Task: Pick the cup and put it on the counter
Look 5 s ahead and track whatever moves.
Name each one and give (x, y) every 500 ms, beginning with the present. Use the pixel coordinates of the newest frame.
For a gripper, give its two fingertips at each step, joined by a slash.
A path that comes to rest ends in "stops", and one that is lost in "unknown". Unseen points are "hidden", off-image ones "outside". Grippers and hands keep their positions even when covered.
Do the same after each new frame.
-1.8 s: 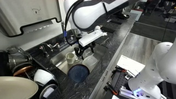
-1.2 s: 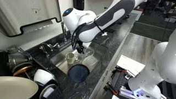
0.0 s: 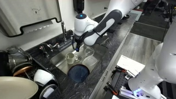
beige mug: (70, 59) (70, 59) (70, 59) (70, 59) (70, 59) (70, 59) (70, 59) (70, 59) (73, 58) (80, 57) (85, 55)
gripper: (79, 44)/(78, 51) (74, 48)/(75, 55) (72, 52)/(75, 57) (76, 51)/(79, 55) (76, 51)/(78, 56) (75, 53)/(76, 58) (74, 56)/(75, 60) (75, 57)/(75, 59) (75, 57)/(75, 58) (82, 55)/(83, 55) (89, 50)/(90, 51)

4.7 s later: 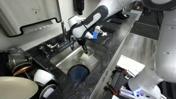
beige mug: (83, 56) (87, 54) (91, 52) (91, 52) (91, 53) (90, 52) (88, 52) (87, 51) (88, 47) (90, 39) (96, 37)
gripper: (86, 52)/(87, 53) (90, 49)/(90, 49) (91, 47)/(92, 47) (92, 47)/(92, 47) (91, 47)/(92, 48) (90, 48)/(91, 48) (87, 49)/(88, 49) (91, 48)/(91, 49) (93, 45)/(93, 46) (94, 39)/(94, 40) (101, 36)/(101, 37)

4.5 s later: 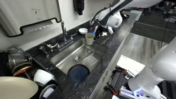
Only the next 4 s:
beige mug: (90, 39) (96, 37) (99, 35) (100, 34) (101, 34) (102, 34) (103, 35) stops
gripper: (94, 39)/(95, 39) (102, 36)/(102, 37) (105, 35)/(105, 36) (105, 35)/(105, 35) (105, 36)/(105, 36) (107, 35)/(106, 35) (107, 36)/(107, 37) (109, 35)/(106, 36) (111, 35)/(108, 37)

